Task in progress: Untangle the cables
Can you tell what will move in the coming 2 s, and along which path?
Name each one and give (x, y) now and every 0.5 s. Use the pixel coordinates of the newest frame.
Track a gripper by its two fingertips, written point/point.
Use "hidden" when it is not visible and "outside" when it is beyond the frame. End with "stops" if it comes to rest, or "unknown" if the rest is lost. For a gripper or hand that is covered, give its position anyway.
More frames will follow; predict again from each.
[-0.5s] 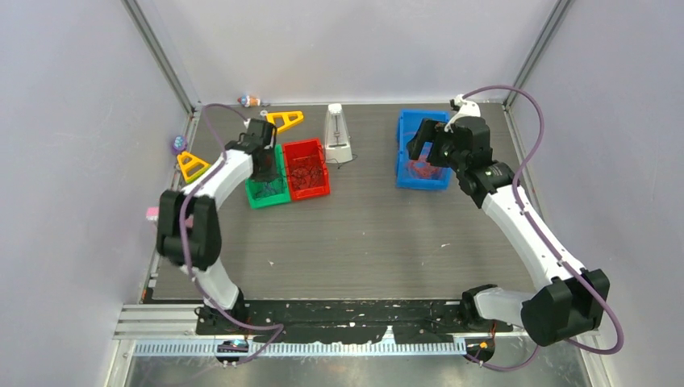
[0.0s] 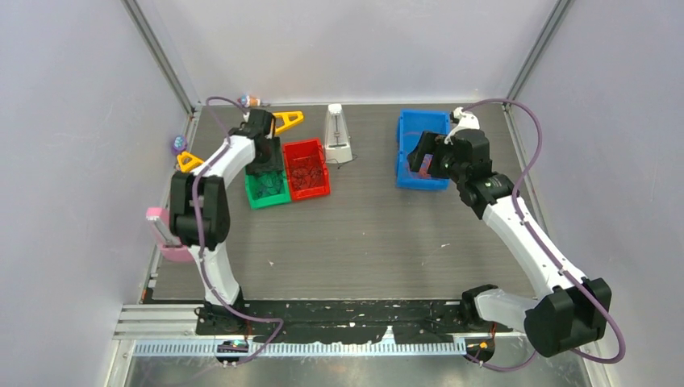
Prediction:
robot's left gripper: (260, 174)/(278, 171) (234, 176)/(266, 170) (226, 192)/(257, 192) (223, 188)/(255, 187) (223, 185)/(255, 184)
robot's right gripper: (409, 157)/(438, 161) (409, 168)/(439, 166) (441, 179)/(472, 180) (443, 187)/(474, 189) (448, 183)/(478, 186)

